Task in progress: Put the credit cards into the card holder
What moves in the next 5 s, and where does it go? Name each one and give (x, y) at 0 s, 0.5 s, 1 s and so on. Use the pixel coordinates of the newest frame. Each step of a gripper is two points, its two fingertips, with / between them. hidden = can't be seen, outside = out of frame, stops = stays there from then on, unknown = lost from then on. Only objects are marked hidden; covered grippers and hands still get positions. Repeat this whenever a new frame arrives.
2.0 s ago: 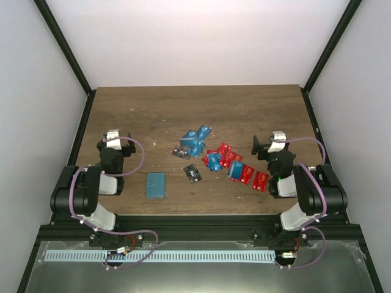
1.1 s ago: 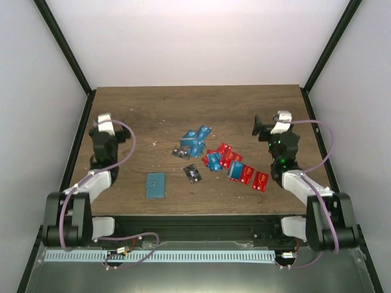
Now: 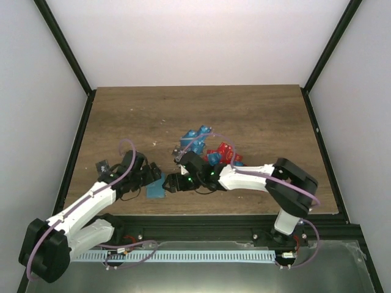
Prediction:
teal card holder: (156, 185) (156, 185) (159, 184) (166, 174) (174, 171) (179, 170) (183, 170) (190, 162) (202, 145) (196, 145) (191, 148)
robot's left gripper: (143, 179)/(160, 171) (147, 188)/(154, 184) (150, 189)/(161, 183) (154, 170)/(166, 166) (167, 168)/(178, 167) (171, 170)/(181, 170) (174, 170)/(182, 170) (163, 169)/(170, 169) (148, 154)/(169, 152) (168, 149)/(185, 152) (177, 150)/(188, 153)
robot's right gripper: (163, 186)/(177, 184) (158, 187)/(166, 187) (165, 186)/(166, 186) (171, 176)/(172, 176) (181, 172)/(182, 172) (185, 172)/(186, 172) (186, 172)/(187, 172) (192, 167)/(193, 167) (209, 148)/(210, 148) (203, 149)/(204, 149) (199, 152)/(199, 152)

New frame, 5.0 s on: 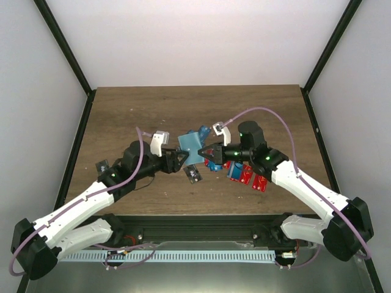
teal card holder: (191, 148) (189, 150) (173, 173) (167, 184) (171, 185) (175, 187) (175, 186) (169, 182) (172, 183) stops
robot's left gripper: (177, 151)/(188, 154) (179, 148)/(180, 148) (167, 166)/(167, 166) (162, 174)/(162, 174) (165, 172)/(166, 172) (172, 173)/(172, 173) (167, 173)/(167, 173) (149, 176)/(149, 175) (151, 182)/(151, 182) (154, 181)/(154, 181) (154, 182)/(154, 182)
robot's right gripper: (199, 152)/(200, 151) (198, 152)/(198, 152) (181, 174)/(182, 174) (172, 190)/(181, 190) (174, 186)/(183, 186) (176, 183)/(184, 184) (179, 185)/(187, 187) (178, 182)/(185, 183) (174, 179)/(181, 180) (174, 177)/(181, 178) (177, 182)/(185, 183)

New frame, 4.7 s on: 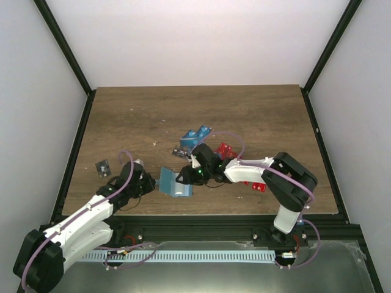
robot's left gripper: (154, 181)/(154, 181) (154, 182)/(154, 182) (155, 184)/(155, 184) (156, 186)/(156, 186) (156, 186)/(159, 184) (151, 176)/(158, 173) (166, 173)/(170, 172) (168, 180)/(172, 179) (172, 176)/(176, 175) (183, 169)/(188, 169) (209, 167)/(217, 168)
robot's right gripper: (176, 180)/(184, 181) (175, 182)/(183, 182) (171, 183)/(179, 184) (165, 184)/(172, 185) (164, 187)/(170, 187) (164, 187)/(170, 188) (165, 188)/(171, 188) (172, 187)/(178, 186) (196, 169)/(210, 168) (221, 170)/(236, 170) (238, 163)/(247, 166)

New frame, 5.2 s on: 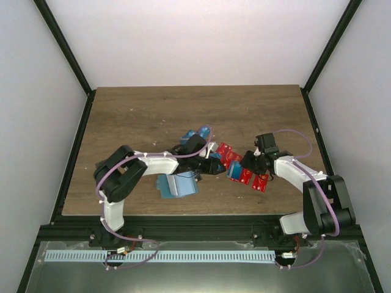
blue card with stripe: (235, 170) (233, 170) (234, 170) (233, 170) (230, 170) (228, 170) (227, 170) (225, 170) (225, 170) (220, 181) (215, 197)
blue credit card: (214, 162) hidden hidden hidden hidden (216, 161) (216, 160) (214, 159) (214, 159) (205, 173) (201, 188)
red credit card: (233, 161) (233, 161) (233, 161) (233, 161) (233, 161) (233, 161) (233, 161) (233, 161) (233, 161) (229, 171) (227, 188)
robot's left gripper: (217, 168)/(225, 169) (225, 168)/(233, 169) (227, 168)/(236, 168) (231, 171)/(238, 170) (220, 168)/(229, 168) (219, 167)/(229, 168) (221, 171)/(228, 170) (201, 154)/(212, 154) (195, 149)/(210, 151) (196, 157)/(210, 159) (199, 176)/(211, 179)
robot's right gripper: (241, 162)/(247, 165) (239, 167)/(240, 168) (240, 169)/(240, 169) (238, 171)/(238, 171) (236, 173)/(236, 173) (230, 173)/(230, 173) (226, 175)/(226, 175) (230, 164)/(233, 165) (237, 148)/(242, 150) (215, 159)/(220, 160) (215, 181)/(220, 182)

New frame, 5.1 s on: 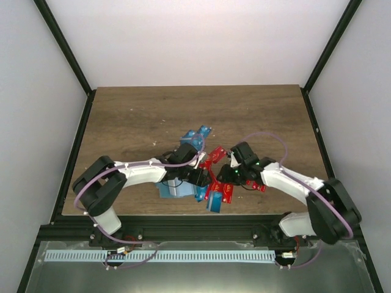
blue card with stripe: (214, 201) (215, 202) hidden hidden hidden hidden (230, 211) (231, 212) (232, 211) (233, 211) (233, 208)
blue credit card: (201, 192) hidden (208, 185) stops
robot's left gripper: (200, 177)/(212, 181) (197, 188)/(213, 196) (203, 198)/(224, 207) (212, 198)/(231, 208) (217, 200)/(229, 206) (212, 212)/(223, 219) (207, 214)/(222, 223) (214, 217)/(228, 222) (220, 220)/(234, 222) (228, 219)/(238, 220) (230, 212)/(237, 212)
robot's right gripper: (217, 179)/(223, 180) (228, 185)/(234, 187) (235, 186)/(242, 190) (238, 187)/(245, 190) (240, 187)/(248, 190) (239, 187)/(247, 190) (235, 190)/(243, 193) (234, 205)/(244, 208) (236, 211)/(241, 212) (236, 211)/(238, 212) (236, 211)/(237, 212)

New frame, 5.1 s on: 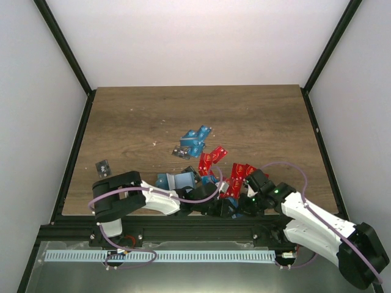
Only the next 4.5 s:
blue card with stripe: (233, 208) (235, 207) (232, 203) (208, 181) (178, 166) (171, 175) (173, 178) (173, 181) (174, 182) (175, 184)
robot's left gripper: (230, 210)/(237, 210) (232, 208)/(234, 208) (232, 206)/(232, 206) (206, 176)/(206, 176) (172, 167)/(172, 167) (169, 176)/(169, 176) (170, 179)/(170, 179) (170, 182)/(170, 182) (172, 183)/(172, 183) (173, 184)/(173, 184)
robot's right gripper: (236, 211)/(237, 212) (236, 211)/(236, 211) (234, 207)/(235, 208) (218, 177)/(230, 181) (206, 167)/(217, 168) (197, 173)/(204, 174) (194, 173)/(200, 174) (192, 176)/(198, 177) (191, 182)/(196, 183) (190, 182)/(195, 184)

